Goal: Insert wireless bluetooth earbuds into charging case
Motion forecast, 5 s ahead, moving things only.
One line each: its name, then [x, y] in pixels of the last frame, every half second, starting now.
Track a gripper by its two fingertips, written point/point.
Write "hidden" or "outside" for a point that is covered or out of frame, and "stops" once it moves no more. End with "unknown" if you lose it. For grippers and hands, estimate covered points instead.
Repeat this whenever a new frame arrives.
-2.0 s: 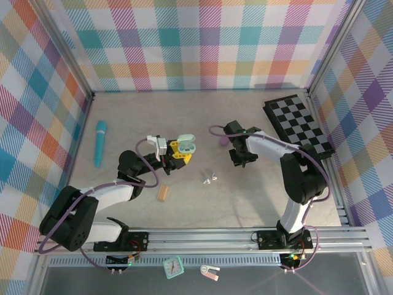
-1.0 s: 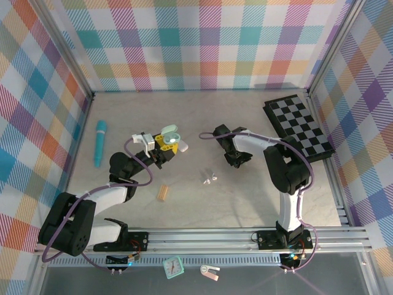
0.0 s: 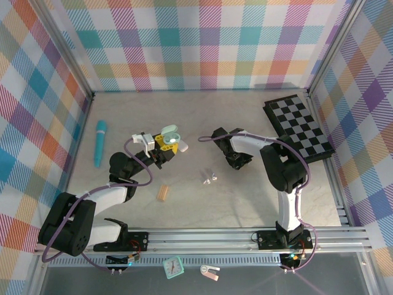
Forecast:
mint green charging case: [171, 135] [172, 136] [187, 142] [201, 147] [208, 148] [209, 148] [208, 147] [206, 146] [200, 144] stops
mint green earbud: hidden hidden hidden hidden [212, 151] [213, 151] [212, 149] [210, 148] [204, 147] stops
robot's left gripper: [172, 136]/[177, 142] [174, 137]/[178, 143] [187, 142]/[190, 149] [205, 148]/[207, 156] [212, 149]/[213, 158] [212, 150]/[213, 158] [212, 148]/[214, 156] [211, 147]/[212, 155] [200, 144]/[202, 152] stops
robot's right gripper: [246, 161]/[249, 160] [245, 155]/[248, 153] [231, 151]/[234, 150] [216, 150]/[219, 149] [214, 149]/[216, 147] [216, 148]/[218, 147] [214, 149]/[218, 147] [221, 150]/[229, 145] [244, 144]/[252, 146] [236, 151]/[241, 153] [234, 157]/[239, 159]

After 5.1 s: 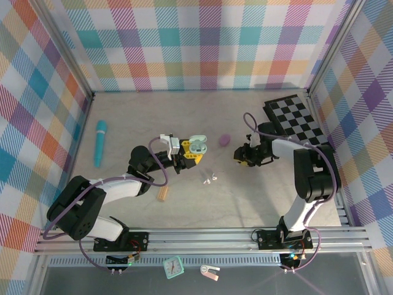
mint green charging case: [198, 144] [198, 145] [198, 145] [197, 145] [189, 142] [177, 135] [175, 133] [175, 134] [177, 135] [180, 137] [192, 140]
mint green earbud: [202, 147] [202, 147] [202, 147] [202, 148] [194, 144] [182, 136] [179, 135] [180, 136] [182, 137] [184, 139] [197, 142]
robot's left gripper: [200, 145]/[202, 153] [200, 145]/[202, 153] [200, 145]/[202, 153] [199, 146]/[201, 154] [192, 143]/[195, 150] [178, 135]/[182, 141] [176, 134]/[181, 140] [176, 134]/[181, 140] [176, 134]/[181, 141] [180, 137]/[184, 143] [194, 140]/[197, 147]
robot's right gripper: [235, 159]/[239, 161] [240, 161]/[247, 163] [235, 166]/[242, 170] [234, 158]/[241, 162] [234, 155]/[242, 157] [234, 164]/[242, 161] [236, 163]/[242, 160] [237, 162]/[242, 160] [238, 161]/[241, 160] [232, 152]/[236, 151] [216, 146]/[220, 146]

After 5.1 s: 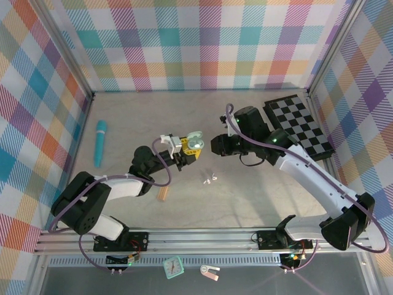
mint green charging case: [195, 141] [204, 143] [204, 143] [204, 143] [204, 143] [204, 143] [204, 144] [203, 141] [202, 135] [204, 136] [213, 136]
mint green earbud: [200, 143] hidden hidden hidden hidden hidden [209, 145] hidden hidden hidden hidden
robot's left gripper: [197, 141]/[200, 149] [206, 144]/[210, 151] [206, 143]/[210, 150] [205, 142]/[209, 149] [206, 142]/[210, 150] [206, 143]/[210, 150] [205, 142]/[209, 150] [204, 138]/[208, 146] [204, 133]/[208, 140] [205, 134]/[209, 141] [200, 135]/[212, 157]
robot's right gripper: [213, 145]/[217, 144] [205, 141]/[208, 140] [201, 142]/[204, 142] [200, 143]/[204, 143] [202, 142]/[210, 141] [206, 132]/[223, 131] [207, 134]/[224, 134] [210, 136]/[218, 142] [205, 131]/[208, 138] [205, 132]/[206, 135] [223, 131]/[226, 133]

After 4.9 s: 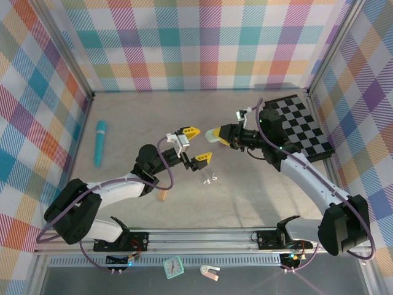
mint green charging case: [213, 136] hidden hidden hidden [238, 150] [238, 150] hidden hidden hidden hidden hidden
white charging case: hidden [182, 146] [182, 146] [182, 146] [182, 146] hidden hidden hidden [190, 147] stops
robot's left gripper: [201, 131]/[212, 152] [199, 148]/[209, 169] [197, 147]/[208, 166] [168, 135]/[187, 143] [148, 146]/[164, 141] [144, 146]/[159, 139] [142, 147]/[157, 139] [145, 149]/[160, 141] [157, 148]/[170, 143] [178, 153]/[184, 151] [182, 153]/[185, 152]
robot's right gripper: [216, 132]/[217, 134] [237, 140]/[241, 142] [236, 146]/[241, 150] [231, 140]/[245, 143] [196, 147]/[211, 142] [178, 147]/[191, 139] [181, 149]/[189, 143] [182, 148]/[189, 143] [190, 152]/[196, 146] [188, 158]/[192, 152] [185, 158]/[191, 150]

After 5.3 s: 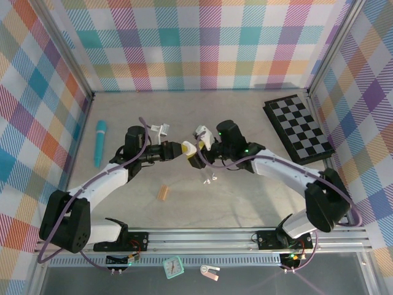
white charging case: [189, 148] [190, 137] [192, 139] [193, 144] [197, 150] [201, 157] stops
robot's left gripper: [185, 148]/[186, 148] [186, 134]/[186, 135] [190, 139]/[190, 141] [191, 137]/[192, 147] [203, 153]/[204, 168] [206, 156]/[206, 166] stops
robot's right gripper: [188, 158]/[195, 146] [199, 143]/[202, 136] [196, 136]/[197, 132] [198, 139]/[199, 137] [204, 148]/[205, 144] [205, 154]/[206, 151] stops

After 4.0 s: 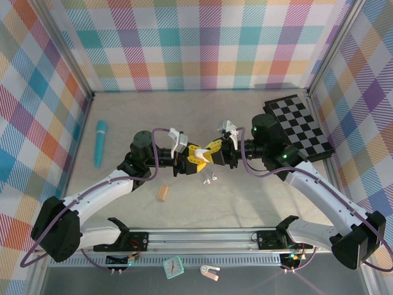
white charging case: [202, 155] [202, 154] [203, 154] [203, 154] [203, 155] [203, 153] [195, 149] [186, 144] [179, 139] stops
robot's left gripper: [207, 155]/[206, 164] [207, 156]/[206, 162] [207, 154]/[207, 164] [207, 155]/[207, 163] [207, 158]/[207, 161] [207, 157]/[207, 160] [206, 158]/[206, 162] [192, 150]/[194, 153] [180, 143]/[183, 146] stops
robot's right gripper: [206, 152]/[207, 149] [207, 153]/[208, 150] [207, 152]/[208, 149] [208, 152]/[208, 148] [207, 152]/[208, 149] [206, 152]/[211, 141] [207, 145]/[216, 131] [216, 140]/[230, 138] [204, 170]/[216, 173] [201, 175]/[212, 178] [202, 177]/[209, 178]

